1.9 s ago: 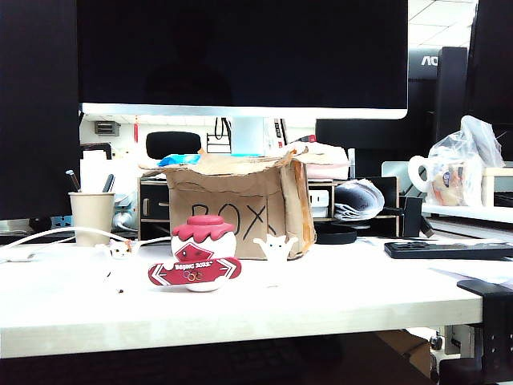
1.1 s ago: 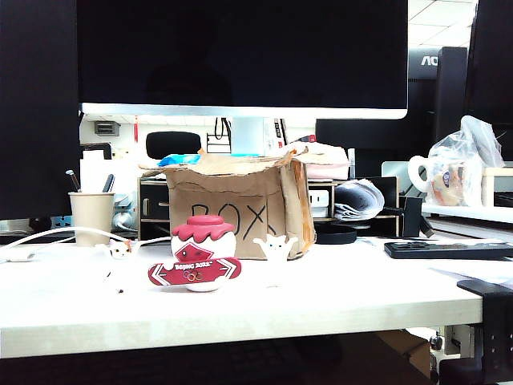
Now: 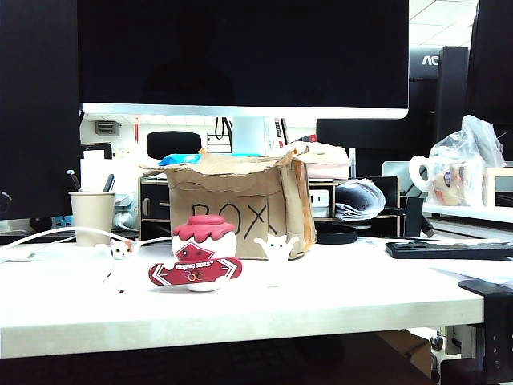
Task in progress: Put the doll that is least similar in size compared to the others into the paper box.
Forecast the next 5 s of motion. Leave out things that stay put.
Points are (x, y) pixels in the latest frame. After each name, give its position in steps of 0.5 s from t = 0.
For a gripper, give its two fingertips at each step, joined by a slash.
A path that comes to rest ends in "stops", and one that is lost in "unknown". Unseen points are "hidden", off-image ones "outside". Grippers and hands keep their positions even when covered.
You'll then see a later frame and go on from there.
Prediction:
pink and white snowboard doll: (199, 255) (199, 255) (199, 255) (199, 255) (199, 255) (199, 255) (199, 255) (200, 240) (203, 191) (200, 98) (214, 81)
robot's right gripper: outside outside (267, 10)/(269, 13) (211, 167)/(220, 170) (165, 203)/(207, 198) (176, 252)/(215, 235) (178, 257)/(218, 239) (190, 257)/(218, 242) (190, 203)/(220, 194) (185, 92)/(217, 93) (194, 58)/(226, 55)

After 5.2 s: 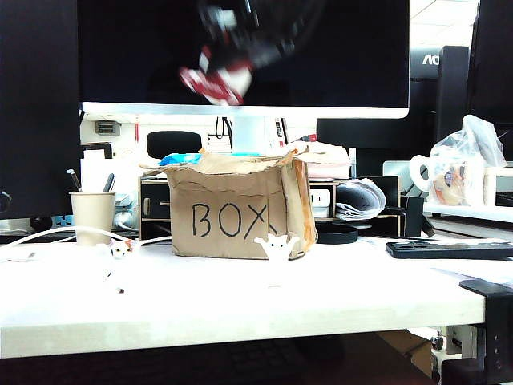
pink and white snowboard doll: (220, 75) (220, 125) (228, 144) hidden hidden hidden hidden hidden hidden hidden hidden
robot's left gripper: (16, 208)/(16, 208) (10, 150)/(10, 150) outside outside outside outside stops
robot's right gripper: (207, 75)/(237, 70) (208, 128)/(236, 119) (213, 147)/(242, 138) (214, 134)/(237, 127) (264, 63)/(266, 63) outside outside outside outside outside outside

